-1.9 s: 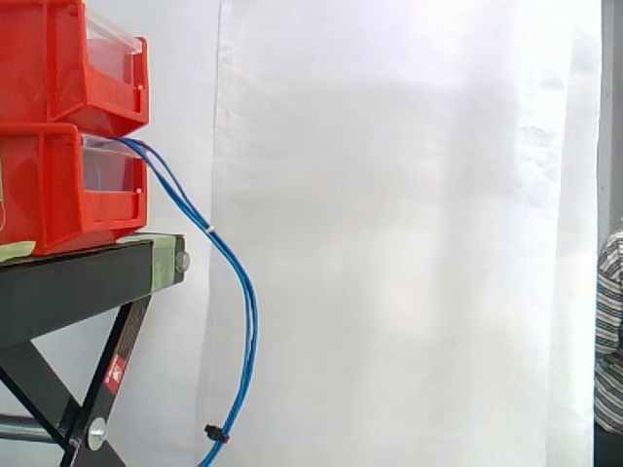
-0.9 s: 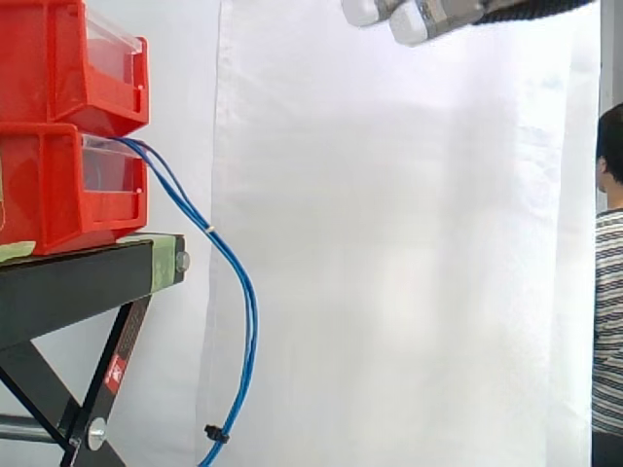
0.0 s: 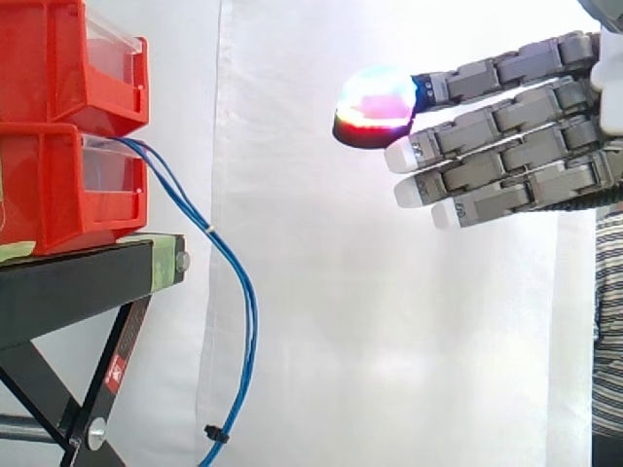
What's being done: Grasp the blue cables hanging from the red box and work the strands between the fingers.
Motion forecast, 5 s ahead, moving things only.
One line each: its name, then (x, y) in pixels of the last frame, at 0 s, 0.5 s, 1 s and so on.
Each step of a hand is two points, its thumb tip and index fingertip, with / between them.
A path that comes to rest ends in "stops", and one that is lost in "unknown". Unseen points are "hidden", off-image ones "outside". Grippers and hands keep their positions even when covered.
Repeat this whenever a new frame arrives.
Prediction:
blue cable bundle: (243, 304) (243, 304) (243, 304) (243, 304) (243, 304) (243, 304) (243, 304) (243, 304) (243, 304) (222, 310) (218, 310)
five-fingered robot hand: (511, 0)/(352, 103) (504, 0)/(349, 142) (488, 26)/(337, 172) (475, 56)/(325, 202) (473, 103)/(315, 231) (461, 136)/(303, 251) (446, 181)/(291, 285) (437, 193)/(283, 293) (430, 197)/(276, 294) (389, 240)/(244, 337) (367, 231)/(230, 322)

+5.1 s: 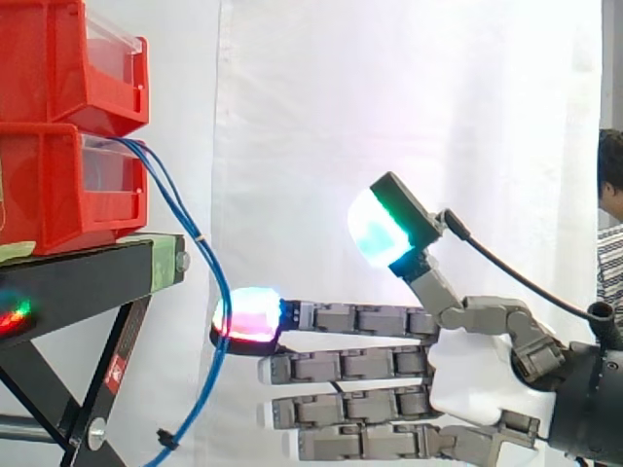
blue cable bundle: (219, 309) (248, 302) (255, 301) (254, 301) (255, 301) (252, 303) (251, 303) (250, 304) (248, 305) (257, 301) (272, 295)
five-fingered robot hand: (364, 226)/(228, 315) (358, 216)/(223, 304) (327, 188)/(197, 276) (311, 183)/(182, 271) (296, 163)/(168, 253) (284, 155)/(156, 248) (257, 208)/(118, 302) (241, 224)/(93, 319) (257, 173)/(112, 289) (264, 154)/(119, 269) (268, 139)/(124, 257)

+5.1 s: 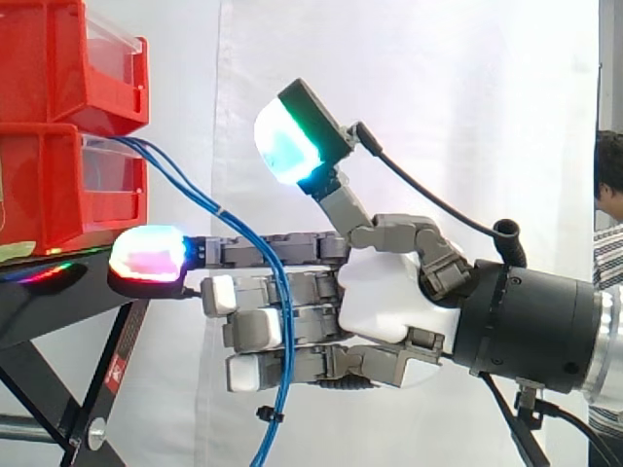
blue cable bundle: (275, 294) (297, 283) (301, 280) (302, 279) (303, 279) (305, 282) (307, 289) (310, 302) (315, 315) stops
five-fingered robot hand: (269, 136)/(125, 255) (273, 122)/(129, 242) (275, 119)/(133, 239) (275, 124)/(131, 249) (274, 128)/(129, 262) (273, 139)/(129, 279) (267, 155)/(130, 298) (258, 179)/(130, 328) (254, 204)/(134, 356) stops

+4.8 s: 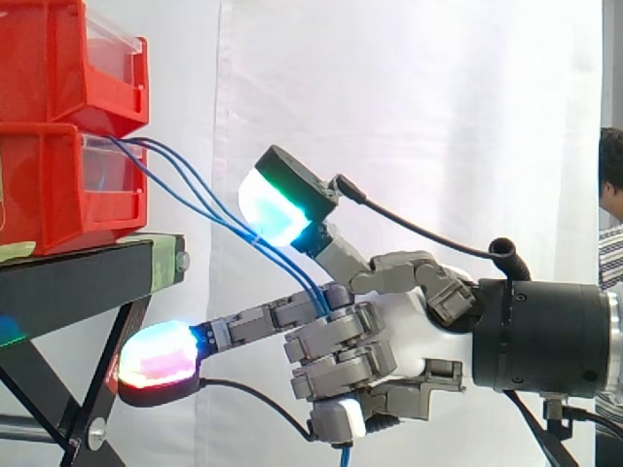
blue cable bundle: (315, 315) (315, 315) (315, 315) (315, 315) (315, 315) (305, 303) (272, 254) (310, 248) (340, 226) (348, 207) (350, 208)
red storage bin: (73, 64) (73, 64) (73, 64) (73, 64) (73, 64) (71, 62) (63, 54) (70, 59) (74, 62) stops
red storage bin: (72, 188) (72, 188) (72, 188) (72, 188) (72, 188) (71, 184) (67, 170) (71, 177) stops
five-fingered robot hand: (254, 204)/(134, 357) (254, 204)/(134, 357) (254, 204)/(134, 357) (254, 204)/(134, 357) (254, 204)/(136, 356) (247, 178)/(140, 323) (227, 79)/(133, 211) (255, 106)/(189, 242) (289, 87)/(230, 223) (305, 56)/(242, 182) (305, 66)/(248, 179)

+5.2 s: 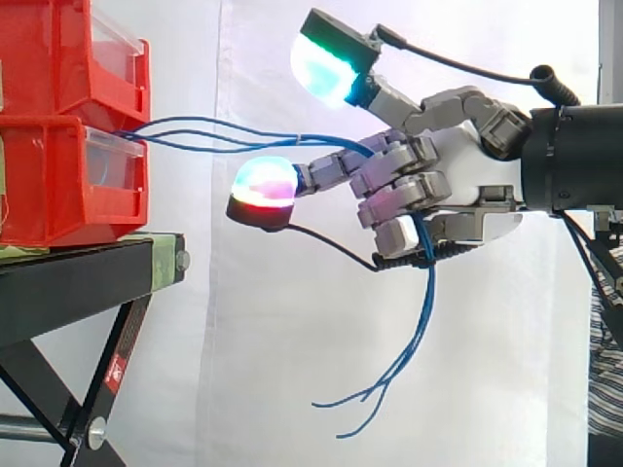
blue cable bundle: (350, 209) (356, 207) (361, 205) (363, 199) (365, 192) (364, 188) (360, 189) (356, 191) (359, 191) (358, 181) (357, 179)
five-fingered robot hand: (306, 69)/(250, 179) (310, 74)/(265, 173) (314, 79)/(280, 167) (313, 83)/(287, 162) (312, 86)/(291, 157) (308, 92)/(294, 153) (299, 102)/(292, 150) (290, 111)/(291, 147) (289, 112)/(287, 147) (285, 97)/(278, 132) (284, 94)/(274, 130)

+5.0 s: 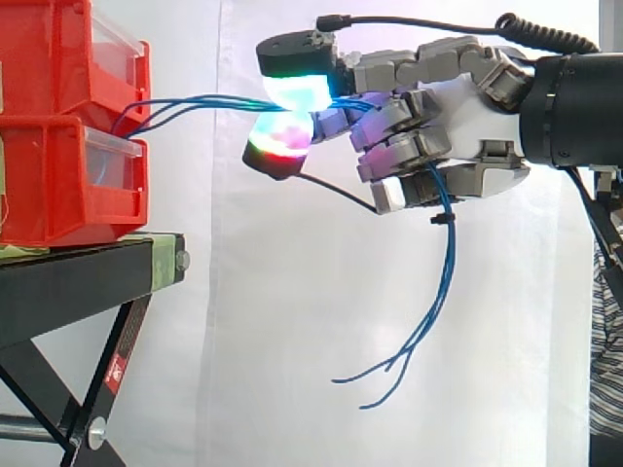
five-fingered robot hand: (284, 94)/(274, 130) (288, 103)/(264, 136) (294, 111)/(255, 138) (295, 116)/(255, 137) (290, 110)/(263, 131) (294, 111)/(266, 130) (298, 113)/(268, 129) (300, 117)/(260, 129) (299, 118)/(257, 128) (297, 115)/(257, 126) (295, 113)/(258, 125)

